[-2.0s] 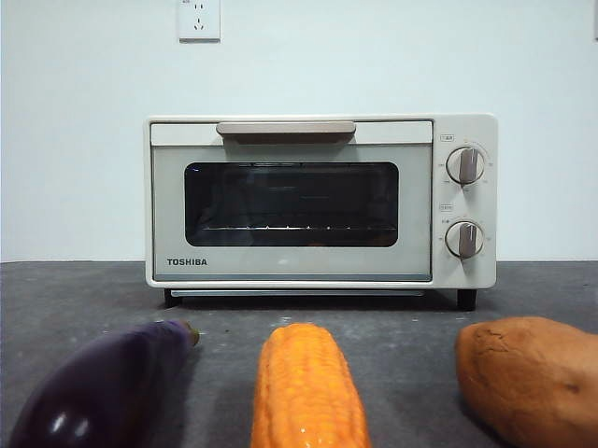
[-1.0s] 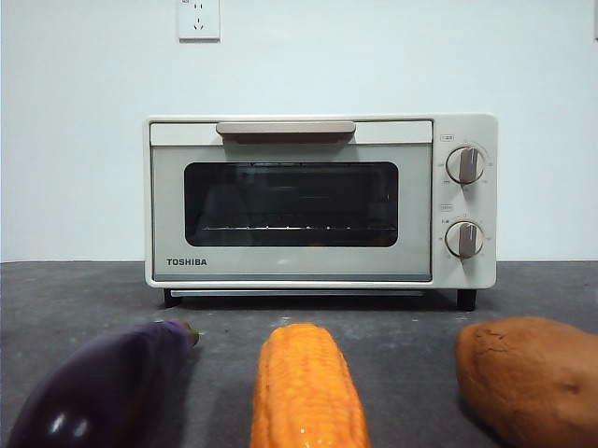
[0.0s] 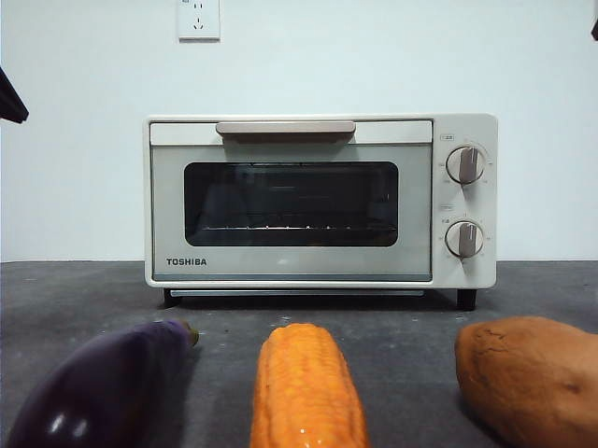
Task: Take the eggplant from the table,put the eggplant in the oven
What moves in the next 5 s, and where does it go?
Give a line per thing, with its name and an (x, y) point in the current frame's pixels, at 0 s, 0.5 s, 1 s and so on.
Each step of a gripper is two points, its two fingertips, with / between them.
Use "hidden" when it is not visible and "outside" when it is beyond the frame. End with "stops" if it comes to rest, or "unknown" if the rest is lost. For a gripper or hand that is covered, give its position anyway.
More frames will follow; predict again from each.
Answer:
purple eggplant: (107, 390) (107, 390) (107, 390) (104, 391) (113, 294) (290, 66) hidden hidden hidden hidden hidden
oven door with glass window: (292, 201) (292, 201) (292, 201) (292, 201) (292, 201) (292, 201) (292, 201) (292, 201) (292, 201) (289, 221) (284, 299)
left gripper: (21, 122)/(28, 115) (27, 123)/(34, 116) (27, 123)/(34, 116) (26, 124)/(33, 116) (24, 123)/(32, 114) (36, 89)/(43, 80) (117, 60)/(124, 52) (220, 77)/(227, 70) (274, 126)/(282, 120) (251, 176)/(262, 172) (240, 129)/(251, 125)
right gripper: (592, 35)/(596, 112) (486, 9)/(548, 92) (229, 108)/(341, 177) (82, 288)/(209, 323) (32, 300)/(165, 312) outside outside outside outside outside outside

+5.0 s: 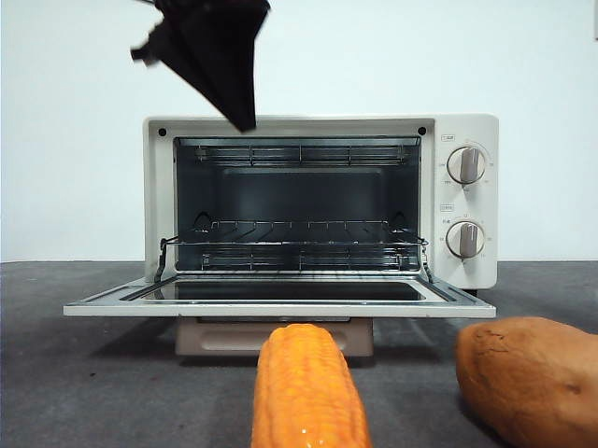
purple eggplant: hidden hidden (279, 141) (281, 205) (281, 212) (284, 213) (284, 213) (284, 213) (284, 213) (288, 209) (290, 205)
oven door with glass window: (284, 299) (284, 299) (284, 299) (284, 299) (284, 299) (284, 299) (284, 299) (284, 299) (284, 299) (288, 286) (293, 203)
left gripper: (244, 132)/(255, 127) (141, 112)/(150, 107) (37, 157)/(46, 150) (42, 152)/(51, 144) (42, 151)/(51, 145) (41, 152)/(51, 146) (45, 184)/(55, 178) (56, 269)/(66, 263) (93, 328)/(102, 319) (113, 324)/(120, 315) (138, 170)/(141, 162)
right gripper: outside outside (272, 156)/(265, 165) (277, 210)/(274, 219) (279, 216)/(276, 225) (282, 214)/(278, 225) (280, 120)/(276, 122) outside outside outside outside

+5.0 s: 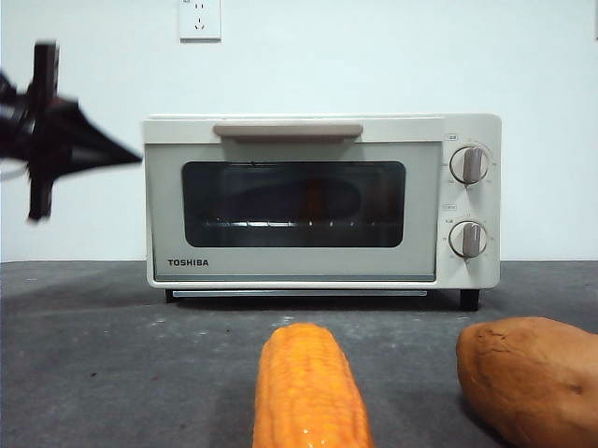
left gripper: (139, 163)/(142, 156) (113, 73)/(118, 65) (53, 66)/(60, 57) outside outside outside outside outside outside outside outside
right gripper: outside (465, 1)/(474, 3) (522, 64)/(531, 69) (565, 109)/(573, 116) (571, 112)/(578, 120) (571, 110)/(577, 119) (570, 109)/(577, 118) (571, 108)/(577, 117) (574, 103)/(580, 111) outside outside

